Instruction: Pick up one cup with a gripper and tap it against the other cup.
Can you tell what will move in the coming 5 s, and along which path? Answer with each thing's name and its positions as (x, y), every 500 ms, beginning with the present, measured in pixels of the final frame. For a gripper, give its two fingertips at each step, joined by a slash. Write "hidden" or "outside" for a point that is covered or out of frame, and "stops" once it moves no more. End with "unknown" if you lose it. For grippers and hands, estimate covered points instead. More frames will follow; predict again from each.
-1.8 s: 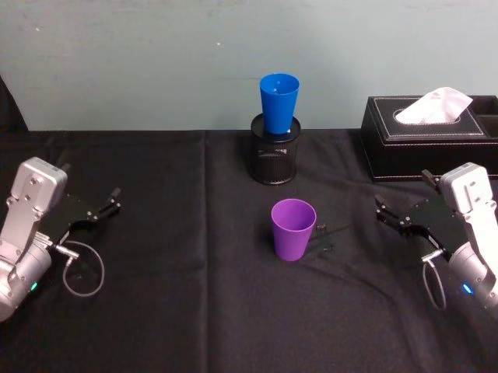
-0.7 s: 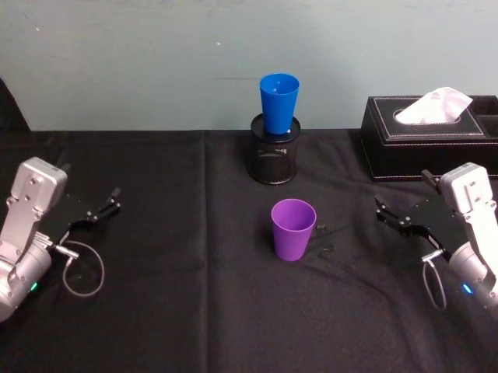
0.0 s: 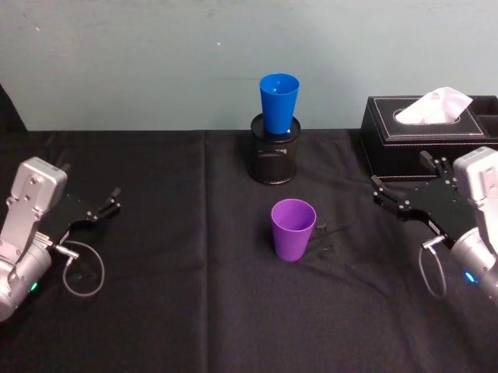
purple cup: (293, 228) (293, 228) (293, 228) (291, 226) (288, 223) (288, 222) (289, 222) (289, 222) (290, 213) (292, 190) (293, 167)
robot's right gripper: (376, 180)/(422, 156) (347, 236)/(386, 206) (310, 260)/(343, 225) (284, 249)/(315, 215) (275, 237)/(307, 205) (270, 228)/(302, 198) (269, 227)/(301, 198) (272, 223)/(297, 200) (273, 219)/(296, 198) (274, 187)/(299, 165) (276, 162)/(301, 139)

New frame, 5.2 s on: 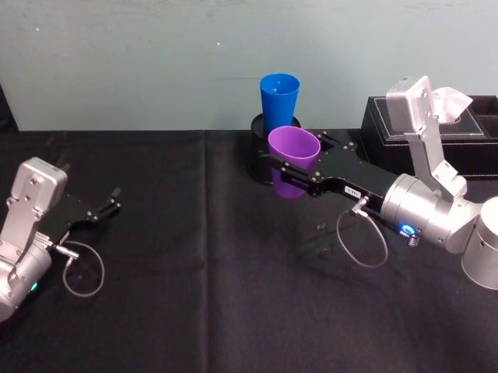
purple cup: (293, 160) (294, 159) (294, 159) (294, 159) (294, 159) (294, 159) (294, 159) (294, 159) (293, 155) (291, 147) (289, 139)
robot's right gripper: (275, 158)/(301, 135) (276, 156)/(302, 134) (276, 156)/(302, 134) (276, 156)/(301, 134) (275, 156)/(301, 134) (275, 156)/(301, 134) (275, 156)/(301, 134) (275, 156)/(301, 134) (275, 156)/(301, 134) (275, 151)/(301, 131) (271, 137)/(297, 119)

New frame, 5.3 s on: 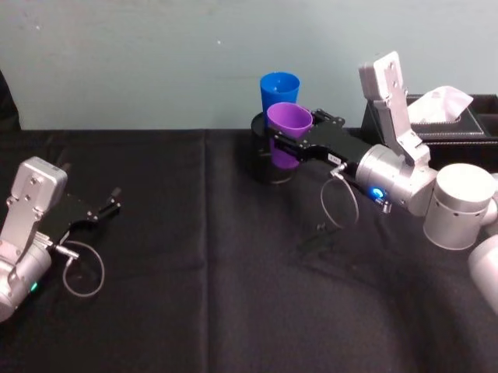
purple cup: (288, 134) (289, 124) (290, 114) (291, 109) stops
robot's right gripper: (272, 128)/(298, 112) (273, 117)/(300, 103) (272, 104)/(299, 91) (273, 99)/(301, 87) stops

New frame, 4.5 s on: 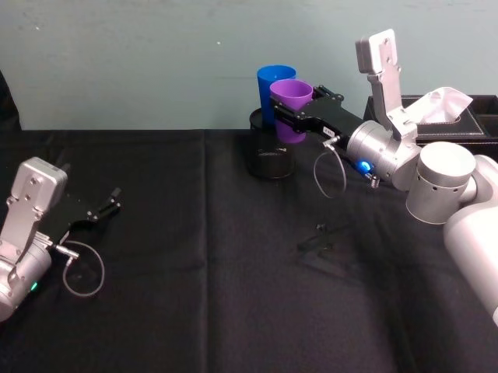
purple cup: (291, 109) (291, 109) (291, 109) (290, 106) (288, 109) (293, 131) (297, 154) (297, 192) (294, 212) (293, 218) (294, 220)
robot's right gripper: (273, 100)/(301, 87) (273, 100)/(301, 87) (273, 100)/(301, 87) (273, 96)/(300, 83) (270, 100)/(297, 86) (272, 113)/(300, 97) (279, 148)/(305, 129) (279, 192)/(303, 169) (277, 210)/(298, 186) (277, 217)/(297, 193) (278, 219)/(298, 195)

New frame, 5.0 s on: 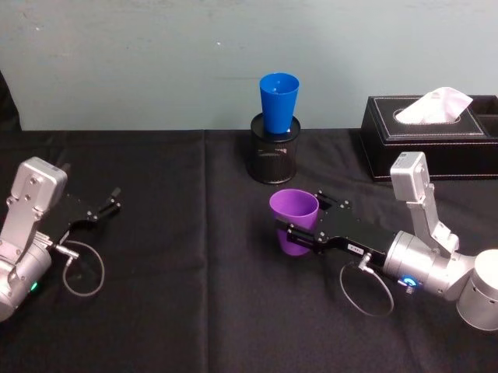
purple cup: (294, 220) (293, 224) (293, 228) (295, 229) (298, 232) stops
robot's right gripper: (278, 219)/(298, 195) (277, 224)/(296, 200) (278, 228)/(297, 205) (279, 229)/(299, 204) (276, 233)/(302, 201) (277, 208)/(306, 174) (305, 145)/(349, 126) (350, 151)/(398, 145) (349, 157)/(396, 150) stops

